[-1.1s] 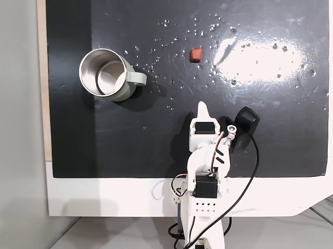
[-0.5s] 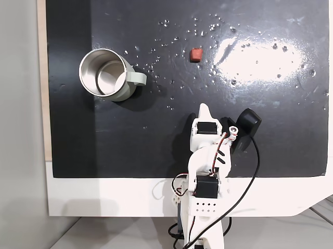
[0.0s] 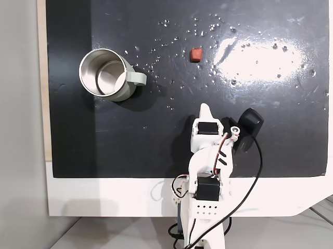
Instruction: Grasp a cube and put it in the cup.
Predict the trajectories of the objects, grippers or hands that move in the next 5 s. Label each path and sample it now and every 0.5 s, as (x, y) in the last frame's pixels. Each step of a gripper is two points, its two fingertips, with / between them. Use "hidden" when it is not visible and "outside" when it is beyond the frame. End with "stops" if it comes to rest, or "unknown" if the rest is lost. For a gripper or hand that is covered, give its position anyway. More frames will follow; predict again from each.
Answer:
gripper: (207, 105)/(207, 105) (211, 74)/(211, 74) (215, 56)/(215, 56) (206, 52)/(206, 51) (203, 51)/(203, 51) (200, 56)/(207, 32) (197, 60)/(205, 36) (197, 61)/(204, 39) (196, 64)/(203, 43) (196, 66)/(200, 53) (197, 66)/(200, 59)

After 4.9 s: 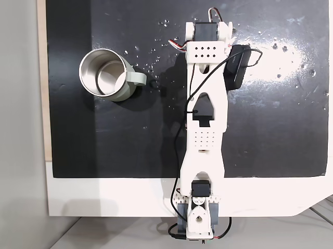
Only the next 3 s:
gripper: (197, 66)/(200, 59) (197, 59)/(199, 50) (199, 51)/(203, 41) (161, 49)/(161, 37) (97, 79)/(91, 71) (103, 81)/(97, 73) (110, 79)/(100, 63)

